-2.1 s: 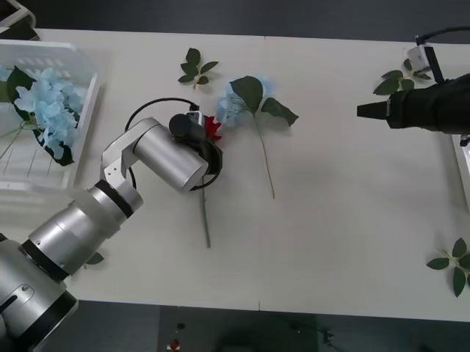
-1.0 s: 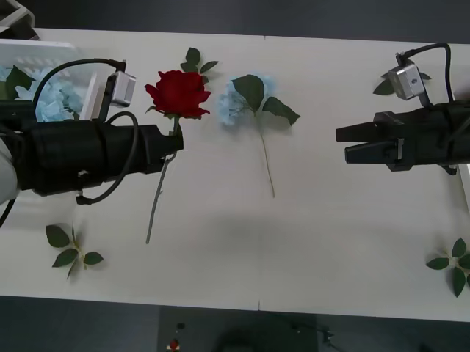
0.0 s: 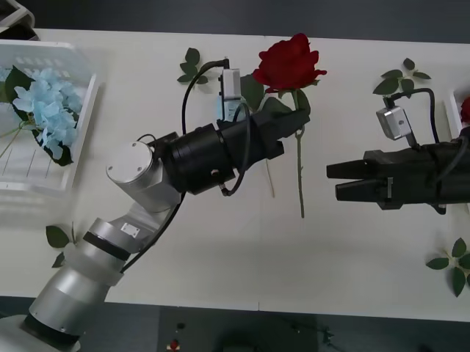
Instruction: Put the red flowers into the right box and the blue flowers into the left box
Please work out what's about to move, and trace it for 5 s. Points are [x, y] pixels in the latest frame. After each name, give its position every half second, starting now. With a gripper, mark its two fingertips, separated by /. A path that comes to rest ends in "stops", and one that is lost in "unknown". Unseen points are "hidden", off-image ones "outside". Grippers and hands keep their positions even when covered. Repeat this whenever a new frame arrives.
robot's left gripper: [307, 112]/[307, 112] [308, 105]/[307, 105] [306, 106]/[306, 106] [305, 105]/[305, 105] [304, 105]/[304, 106] [295, 103]/[289, 109] [214, 132]/[209, 135] [170, 121]/[156, 122] [235, 115]/[215, 123] [257, 118]/[234, 122] [262, 118]/[236, 120]
robot's right gripper: [335, 190]/[326, 172] [331, 200]/[328, 187] [300, 199]/[299, 187] [277, 190]/[280, 181] [273, 180]/[274, 176] [274, 178]/[274, 178] [279, 172]/[279, 172] [417, 132]/[418, 131] outside outside outside

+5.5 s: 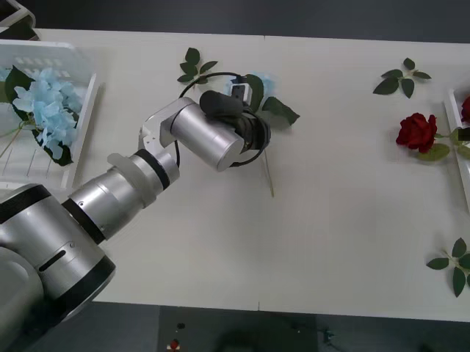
blue hydrangea: [258, 125] [258, 125] [258, 125] [258, 125] [258, 125] [258, 125] [258, 125] [258, 125] [254, 127] [229, 143] [205, 159]
robot's left gripper: [268, 133]/[243, 133] [260, 142]/[235, 140] [242, 142]/[242, 142] [260, 137]/[235, 136] [267, 124]/[230, 121] [277, 134]/[241, 131] [276, 150]/[242, 140] [278, 155]/[251, 142] [262, 148]/[262, 148] [226, 151]/[226, 151] [181, 198]/[174, 194]
robot's right gripper: [463, 134]/outside [391, 136]/[402, 122] [358, 150]/[352, 131] [355, 172]/[344, 147] [357, 170]/[347, 145] stops

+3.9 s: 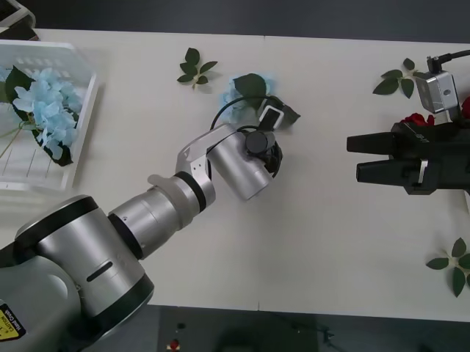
blue hydrangea: [258, 124] [234, 140] [210, 156] [196, 165] [197, 166] [199, 166] hidden hidden hidden [3, 120] [4, 126]
robot's left gripper: [266, 149]/[261, 147] [238, 147]/[238, 147] [182, 192]/[181, 191] [193, 186]/[163, 174] [216, 169]/[183, 157] [206, 169]/[193, 164] [182, 130]/[182, 130] outside outside outside [94, 131]/[64, 117]

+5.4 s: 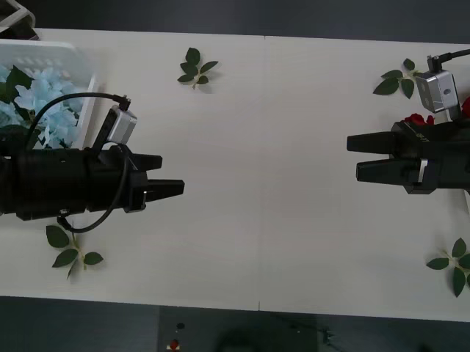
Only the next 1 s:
robot's left gripper: [181, 185]/[163, 163] [196, 158]/[189, 136] [184, 173]/[190, 150]

